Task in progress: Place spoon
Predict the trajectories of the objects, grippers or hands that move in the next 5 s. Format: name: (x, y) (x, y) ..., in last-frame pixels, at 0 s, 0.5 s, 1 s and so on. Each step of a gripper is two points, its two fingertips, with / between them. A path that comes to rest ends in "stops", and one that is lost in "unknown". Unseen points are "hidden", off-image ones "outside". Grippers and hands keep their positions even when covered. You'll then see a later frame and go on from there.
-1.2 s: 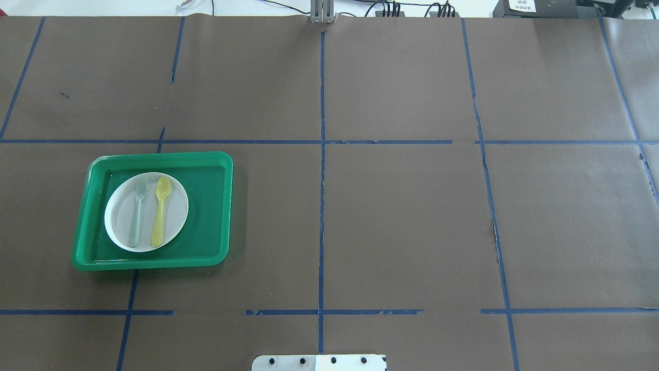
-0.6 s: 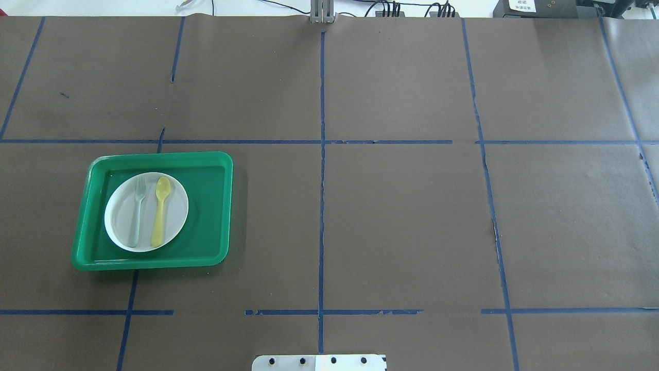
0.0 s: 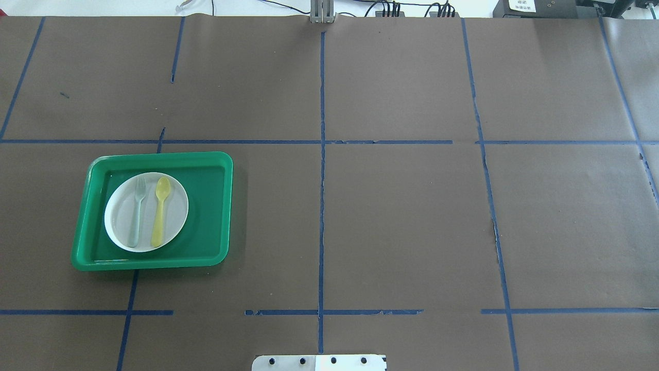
robot's left gripper: outside outside/(32, 139) (84, 167)/(124, 169) (128, 190)/(166, 190) (139, 197)/(173, 197) (154, 203)/(169, 203) (154, 206)/(169, 206) (155, 208)/(167, 208) (154, 208)/(165, 208) (155, 208)/(161, 208) (155, 203)/(162, 203)

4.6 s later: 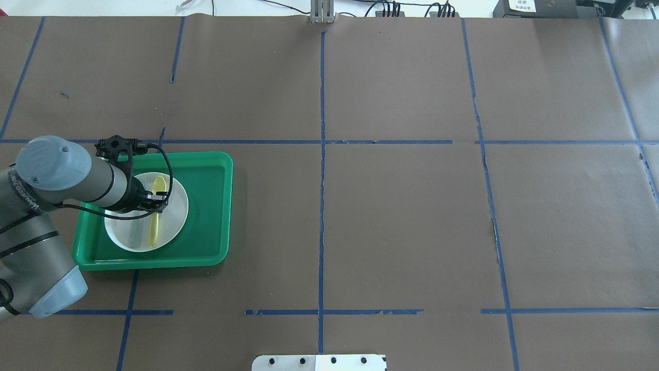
yellow plastic spoon: (157, 209) (179, 211) (202, 212) (206, 213) stops
robot's left gripper: (153, 208)/(160, 208) (164, 199)/(171, 199) (200, 209)/(207, 208) (191, 209)/(218, 205) (148, 189)/(188, 187) (38, 154)/(79, 162) outside outside outside outside outside

